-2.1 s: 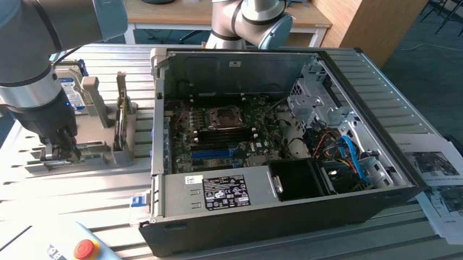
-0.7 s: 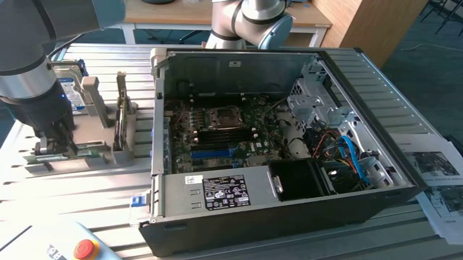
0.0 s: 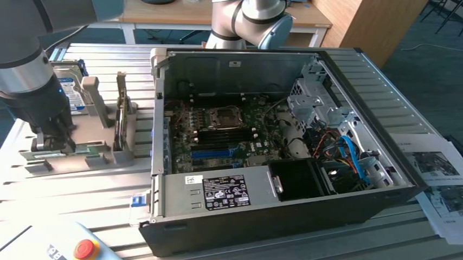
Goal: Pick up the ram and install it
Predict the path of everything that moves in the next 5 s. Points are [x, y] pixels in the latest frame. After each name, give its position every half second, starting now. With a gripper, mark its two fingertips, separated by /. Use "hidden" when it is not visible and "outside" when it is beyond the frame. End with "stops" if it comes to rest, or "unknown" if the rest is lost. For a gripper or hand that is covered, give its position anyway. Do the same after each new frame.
green RAM stick: [59, 153] [57, 151] [54, 146] [50, 140] [48, 138] [46, 136] [44, 133] [41, 131] [39, 128] [37, 124] [35, 121]
gripper: [69, 150]/[69, 150] [68, 147]/[68, 148] [66, 145]/[66, 145] [61, 137]/[61, 138] [59, 134]/[59, 135] [58, 132]/[58, 133] [56, 130]/[56, 130] [55, 127]/[54, 128] [53, 124]/[52, 125] [51, 121]/[50, 122] [48, 117]/[48, 118]

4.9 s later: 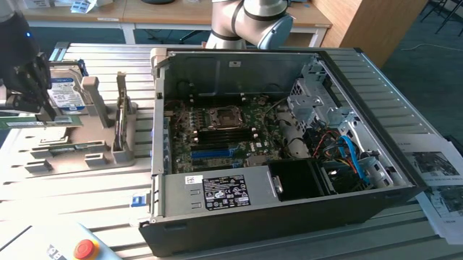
green RAM stick: [35, 121] [33, 117] [30, 113] [28, 109] [26, 105] [23, 102] [21, 98] [18, 94] [16, 90] stops
gripper: [49, 118]/[48, 119] [46, 114]/[46, 115] [43, 110]/[43, 110] [40, 105]/[40, 106] [37, 101]/[37, 102] [34, 96]/[34, 97] [32, 92]/[31, 93] [29, 88]/[29, 89] [27, 85]/[27, 86] stops

